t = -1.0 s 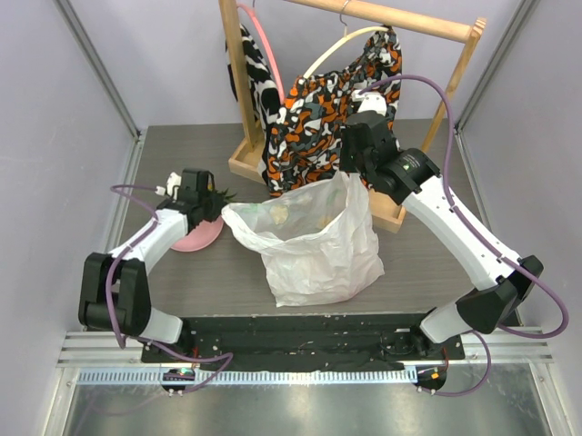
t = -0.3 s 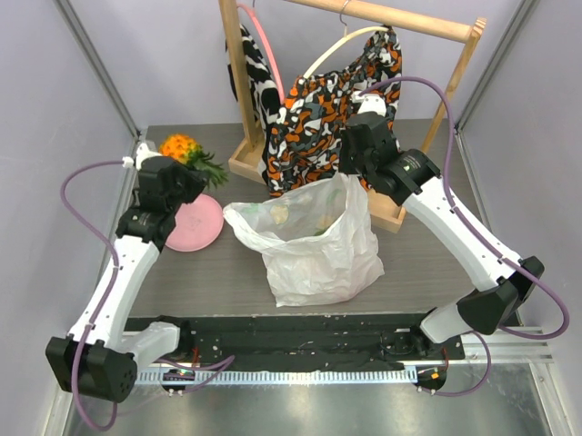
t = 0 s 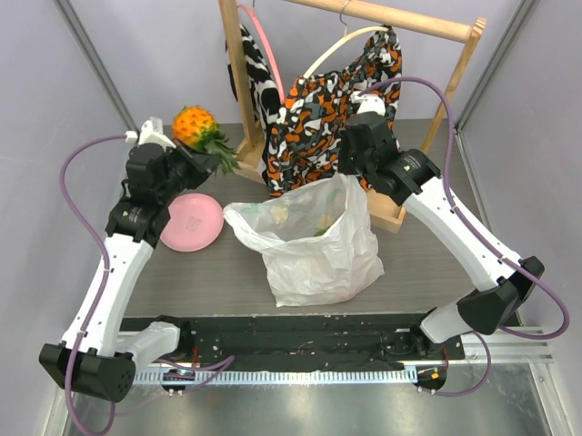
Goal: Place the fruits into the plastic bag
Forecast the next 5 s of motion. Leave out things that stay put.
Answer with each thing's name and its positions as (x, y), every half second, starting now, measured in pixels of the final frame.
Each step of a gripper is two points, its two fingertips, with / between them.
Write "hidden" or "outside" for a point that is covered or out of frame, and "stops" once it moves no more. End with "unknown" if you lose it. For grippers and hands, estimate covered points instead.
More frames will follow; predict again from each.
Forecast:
toy pineapple: (202, 135) (235, 168) (268, 200) (299, 204) (319, 213) (323, 220) (324, 226) stops
robot's left gripper: (218, 158)/(218, 158) (267, 208)/(267, 208) (263, 229)/(263, 229) (284, 229)/(285, 229) (304, 229)/(304, 229) (298, 253)/(298, 253) (315, 249)/(317, 250) (306, 242)/(326, 253) (285, 214)/(315, 224) (233, 220)/(267, 213) (244, 265)/(273, 253)

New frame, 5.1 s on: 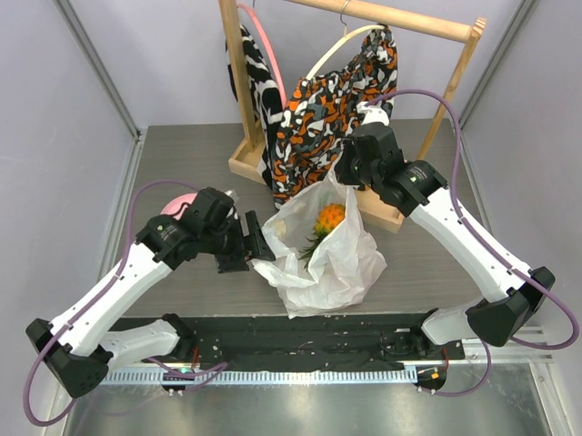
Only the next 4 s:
toy pineapple: (326, 227) (321, 218) (313, 199) hidden hidden hidden hidden hidden hidden
white plastic bag: (320, 246) (315, 231) (300, 206) (289, 219) (283, 226) stops
robot's left gripper: (249, 266)/(273, 256) (266, 246)/(266, 246) (227, 168)/(227, 168) (210, 184)/(210, 183) (195, 197)/(212, 176) (173, 187)/(196, 164) (157, 184)/(183, 161) (143, 187)/(170, 162) (143, 187)/(170, 162)
robot's right gripper: (339, 168)/(339, 168) (338, 169)/(339, 169) (366, 115)/(366, 115) (350, 165)/(350, 165) (336, 162)/(358, 163) (322, 153)/(352, 149) (342, 122)/(378, 122) (395, 131)/(428, 143) (396, 143)/(429, 155)

